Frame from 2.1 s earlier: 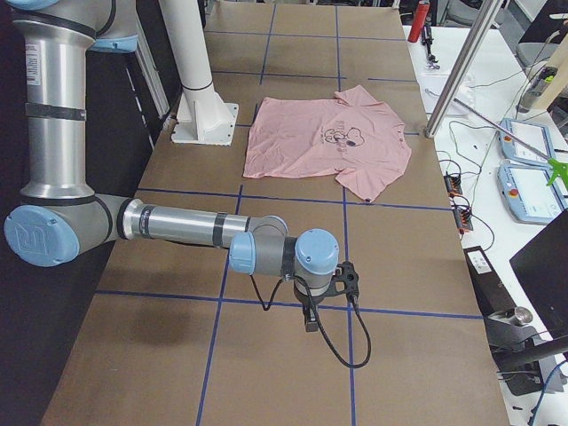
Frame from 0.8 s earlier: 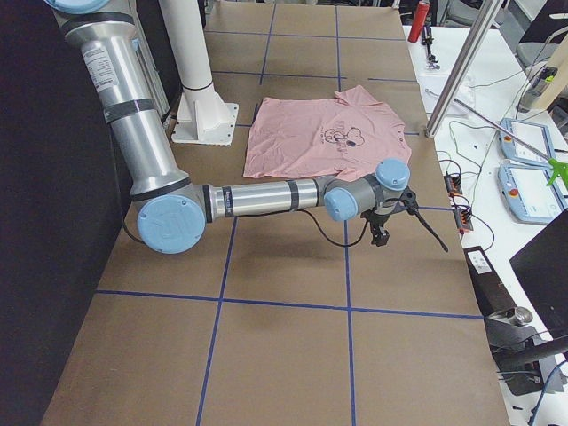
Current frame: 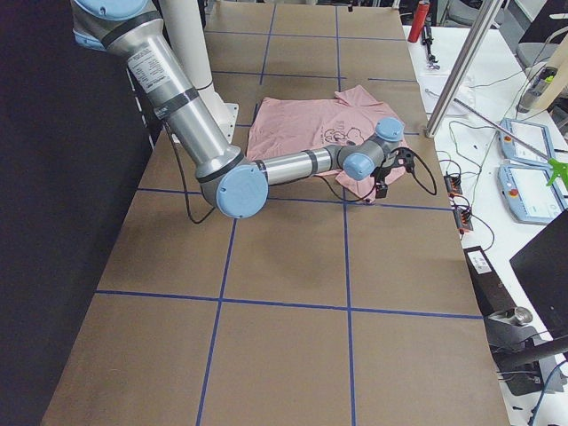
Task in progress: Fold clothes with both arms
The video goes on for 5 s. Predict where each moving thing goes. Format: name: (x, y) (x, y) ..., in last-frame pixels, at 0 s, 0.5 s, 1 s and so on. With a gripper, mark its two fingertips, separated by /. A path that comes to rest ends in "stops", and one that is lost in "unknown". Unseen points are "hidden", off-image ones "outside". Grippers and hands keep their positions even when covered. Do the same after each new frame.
robot's left gripper: (356, 6)/(350, 13) (357, 5)/(353, 12) (357, 5)/(352, 11) (357, 5)/(352, 11) (357, 5)/(352, 11) (357, 5)/(352, 11) (357, 5)/(352, 11) (358, 5)/(353, 11) (361, 12)/(358, 19) (358, 51)/(358, 59) (360, 73)/(362, 82)
robot's right gripper: (372, 178)/(377, 197) (368, 186)/(372, 204) (366, 192)/(369, 208) (365, 196)/(367, 206) (370, 192)/(370, 192) (371, 165)/(371, 165) (361, 144)/(361, 144) (371, 139)/(371, 140) (367, 127)/(369, 141) (359, 119)/(359, 136) (363, 123)/(361, 140)

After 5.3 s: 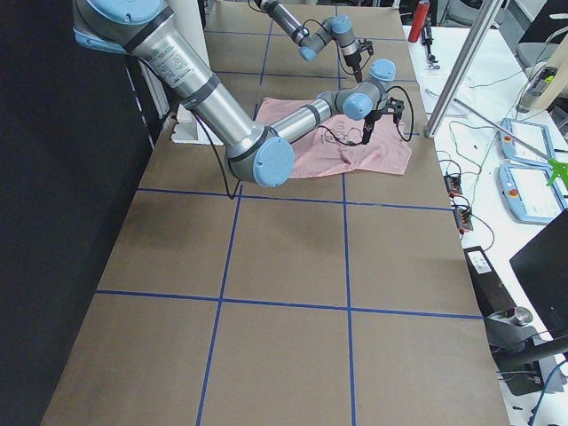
robot's left gripper: (360, 79)/(362, 88) (360, 82)/(361, 92) (361, 85)/(362, 92) (361, 90)/(361, 90) (359, 92)/(359, 92) (362, 114)/(362, 114) (361, 111)/(364, 116) (332, 98)/(336, 105) (308, 82)/(310, 89) (304, 76)/(306, 83) (303, 75)/(305, 82)
robot's right gripper: (367, 126)/(364, 144) (370, 128)/(366, 145) (370, 127)/(367, 145) (370, 128)/(366, 146) (368, 133)/(364, 151) (365, 141)/(363, 160) (363, 144)/(361, 162) (325, 151)/(323, 169) (279, 153)/(274, 170) (263, 156)/(256, 172) (258, 161)/(251, 177)

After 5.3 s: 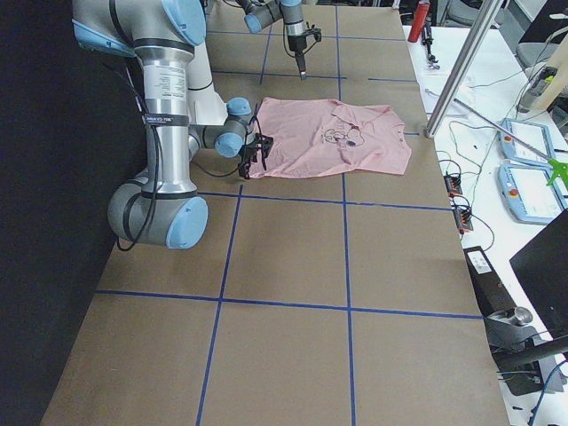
robot's left gripper: (302, 74)/(304, 81) (302, 73)/(304, 80) (302, 74)/(304, 80) (300, 74)/(302, 81) (274, 84)/(281, 92) (257, 93)/(264, 103) (257, 96)/(265, 105) stops
robot's right gripper: (255, 163)/(248, 178) (252, 165)/(246, 179) (250, 171)/(248, 175) (249, 169)/(249, 169) (252, 161)/(252, 161) (253, 158)/(253, 158) stops

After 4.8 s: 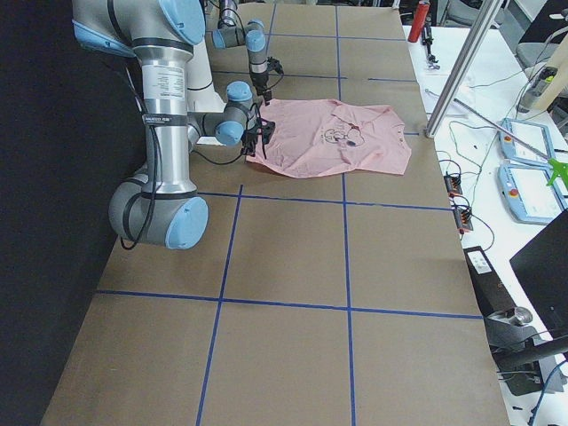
pink Snoopy T-shirt: (327, 138) (326, 138) (325, 137) (318, 134) (305, 128) (313, 130) (322, 130) (330, 130) (334, 130) stops
robot's left gripper: (260, 96)/(267, 105) (262, 101)/(265, 104) (264, 100)/(264, 101) (256, 92)/(256, 93) (242, 74)/(242, 75) (251, 69)/(251, 69) (289, 68)/(289, 68) (324, 78)/(324, 78) (343, 83)/(343, 83) (346, 86)/(347, 86) (347, 87)/(347, 88)
robot's right gripper: (253, 156)/(253, 156) (253, 156)/(253, 156) (253, 156)/(253, 157) (246, 154)/(246, 154) (227, 140)/(227, 140) (252, 134)/(252, 135) (301, 130)/(301, 130) (347, 132)/(347, 133) (367, 147)/(367, 148) stops

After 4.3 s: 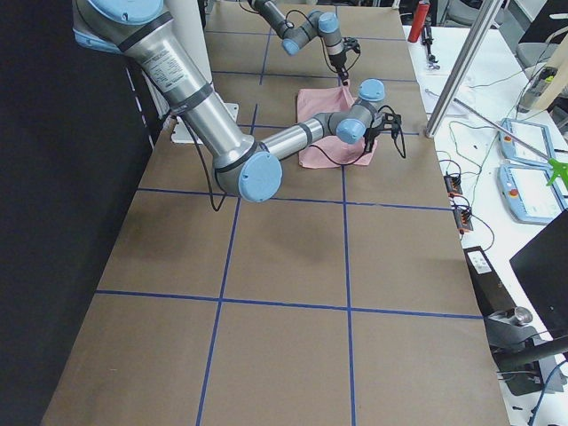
pink Snoopy T-shirt: (336, 130) (336, 130) (335, 130) (335, 130) (335, 130) (335, 130) (335, 130) (331, 133) (318, 138) (305, 144) (295, 149)
robot's left gripper: (345, 85)/(345, 85) (347, 87)/(347, 87) (346, 87)/(347, 89) (343, 82)/(349, 90) (342, 76)/(348, 84) (340, 75)/(346, 82) (338, 75)/(344, 82) (337, 76)/(343, 83) (335, 77)/(342, 84) (331, 80)/(337, 86) (318, 85)/(325, 91)
robot's right gripper: (369, 151)/(369, 151) (370, 148)/(370, 149) (368, 144)/(367, 152) (365, 134)/(363, 153) (329, 142)/(325, 161) (311, 150)/(306, 166) (308, 154)/(304, 167) (304, 162)/(304, 163) (297, 162)/(297, 162) (262, 166)/(262, 166) (227, 167)/(227, 168)

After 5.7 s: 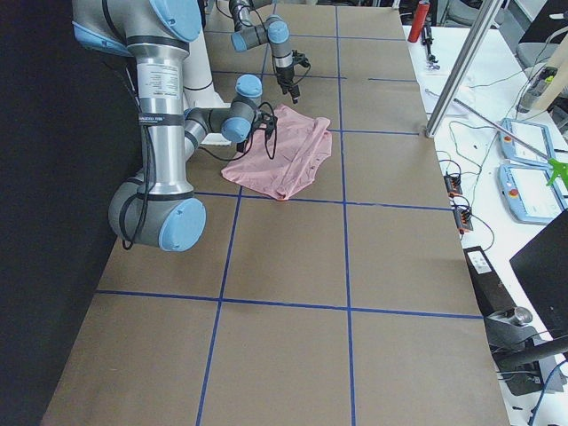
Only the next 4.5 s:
pink Snoopy T-shirt: (282, 154) (282, 154) (282, 154) (283, 154) (288, 151) (301, 145) (313, 138) (321, 134) stops
robot's left gripper: (287, 95)/(296, 103) (275, 100)/(285, 110) (274, 105)/(283, 113) (280, 109)/(281, 110) (296, 102)/(297, 102) (329, 97)/(329, 97) (358, 99)/(358, 99) (367, 106)/(369, 107) (352, 93)/(361, 101) (304, 90)/(315, 97)
robot's right gripper: (250, 135)/(243, 152) (260, 127)/(252, 145) (262, 126)/(254, 145) (262, 126)/(255, 144) (264, 125)/(256, 144) (266, 124)/(258, 143) (269, 124)/(261, 143) (271, 127)/(263, 145) stops

